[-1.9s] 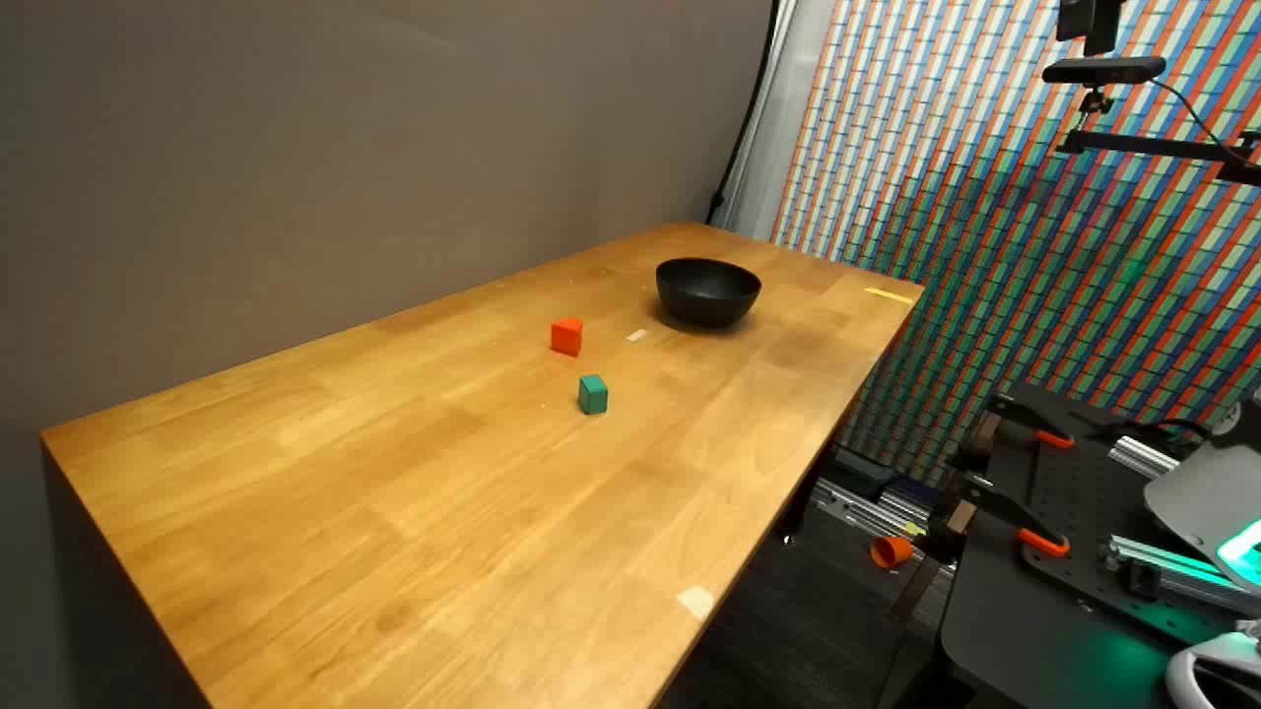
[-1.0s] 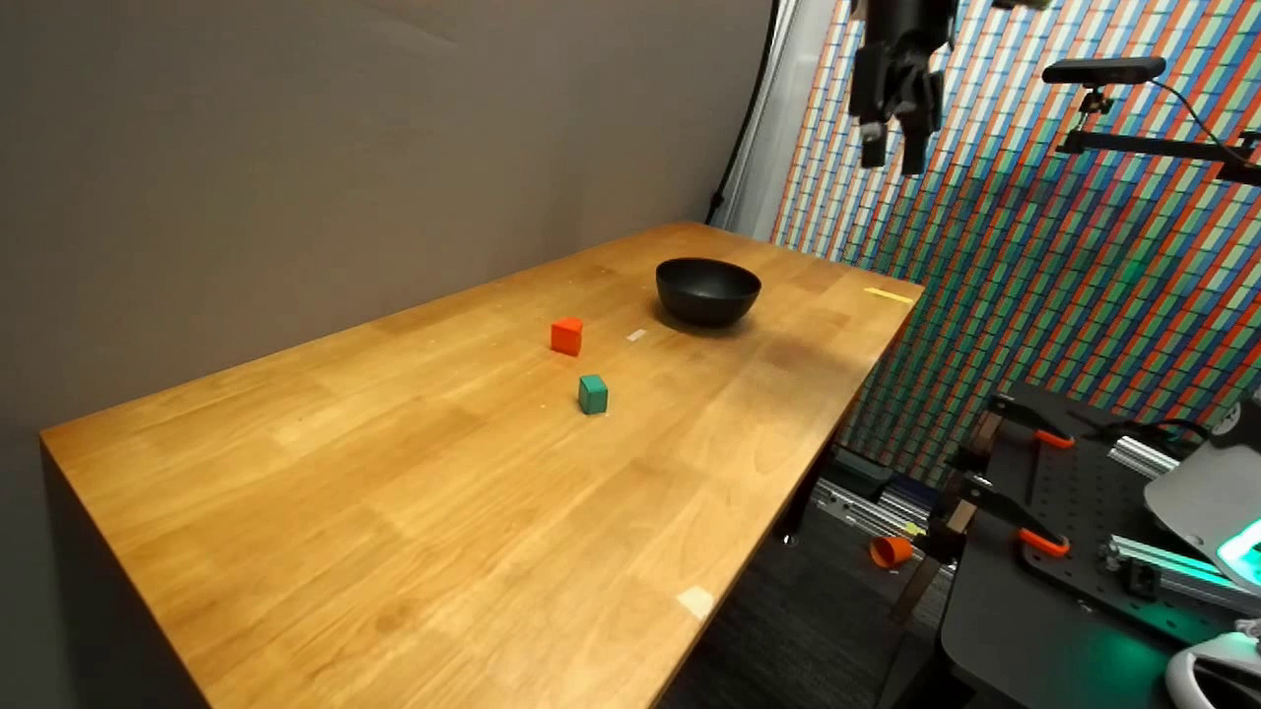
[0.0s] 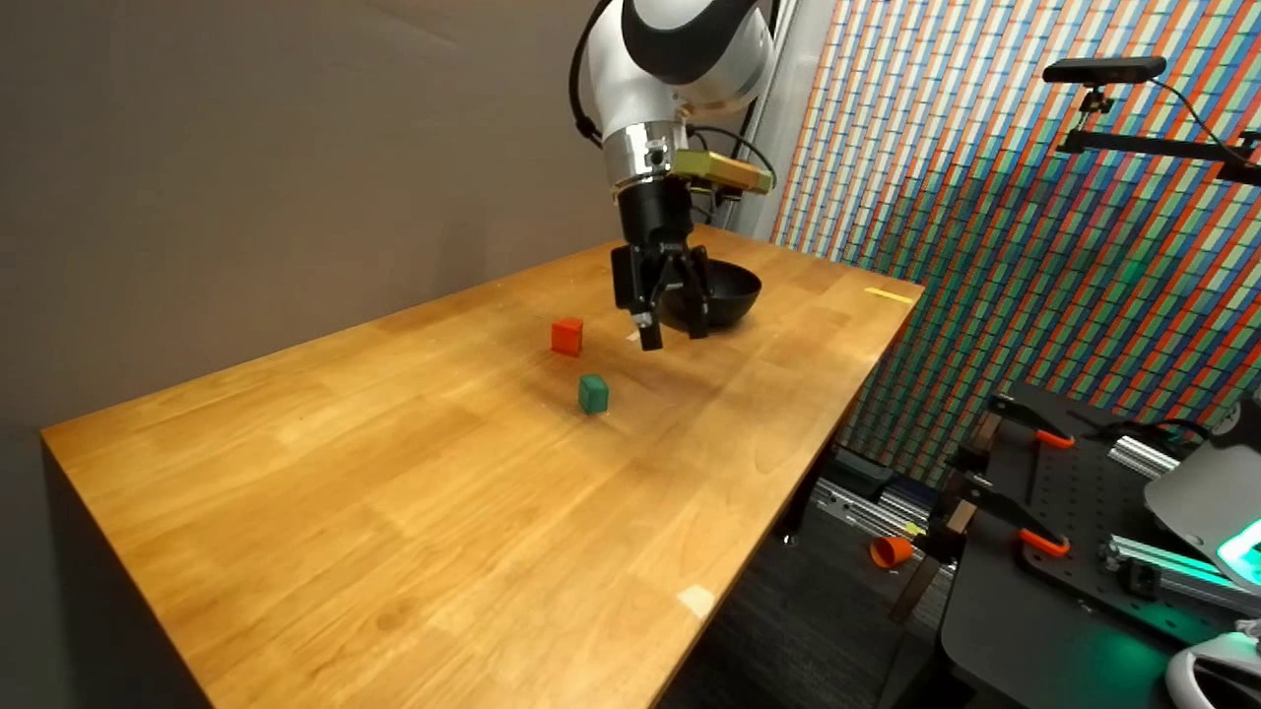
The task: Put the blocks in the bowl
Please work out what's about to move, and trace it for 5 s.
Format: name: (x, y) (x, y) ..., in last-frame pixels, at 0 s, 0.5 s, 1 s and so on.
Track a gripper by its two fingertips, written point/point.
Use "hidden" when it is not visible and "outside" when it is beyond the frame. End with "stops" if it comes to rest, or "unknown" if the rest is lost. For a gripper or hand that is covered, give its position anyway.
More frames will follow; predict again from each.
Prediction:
green block: (593, 394) (593, 394) (594, 393) (606, 385) (649, 310) (693, 236) (725, 181) hidden hidden hidden hidden
gripper: (700, 338)/(658, 350) (644, 353)/(599, 369) (621, 378)/(576, 399) (615, 386)/(593, 399) (634, 346)/(621, 354) (692, 207)/(678, 216) (742, 188)/(728, 197) (743, 226)/(729, 233) (731, 241)/(695, 251) (677, 262)/(630, 265) (647, 311)/(615, 325)

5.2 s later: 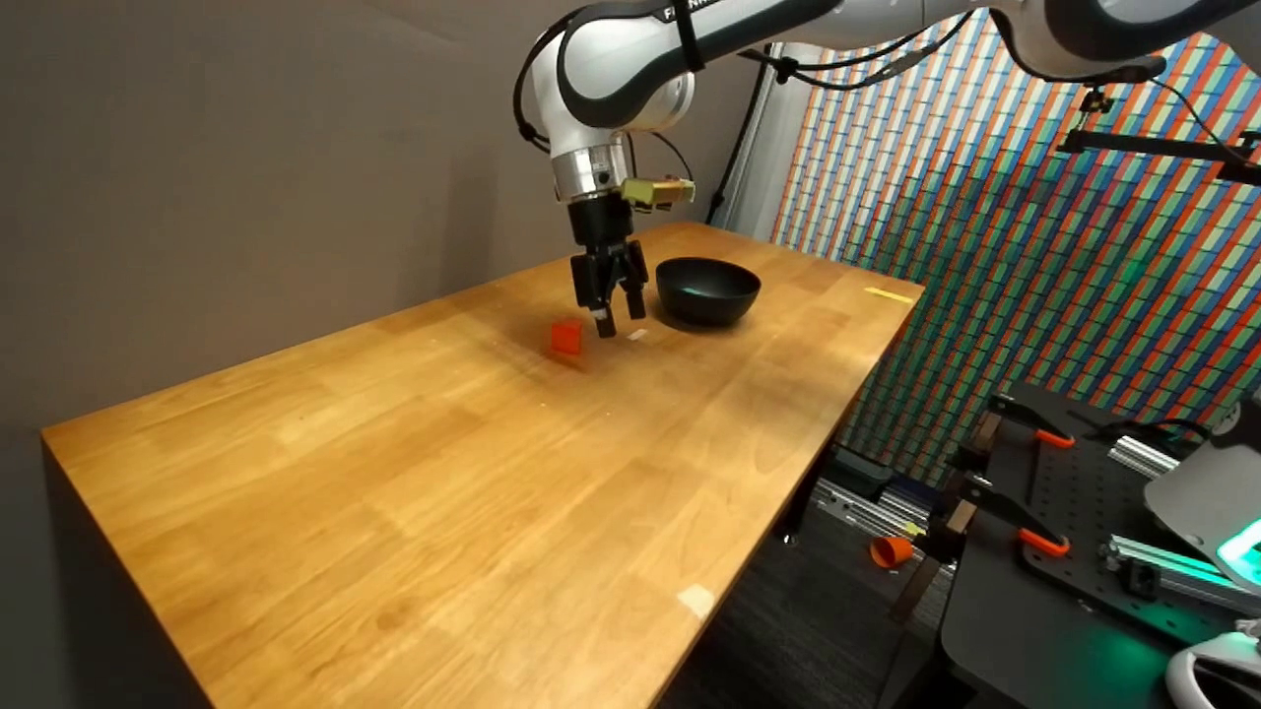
red block: (567, 337) (567, 337) (567, 337) (578, 337) (588, 337) (597, 337) (597, 337) (597, 337) (597, 337) (608, 302) (661, 240)
gripper: (639, 319)/(611, 337) (610, 307)/(585, 324) (598, 311)/(573, 328) (577, 325)/(556, 341) (572, 320)/(565, 325) (606, 304)/(601, 307) (601, 294)/(579, 305) (614, 306)/(594, 321) (611, 335)/(597, 350) (619, 319)/(611, 327) (668, 227)/(656, 236)

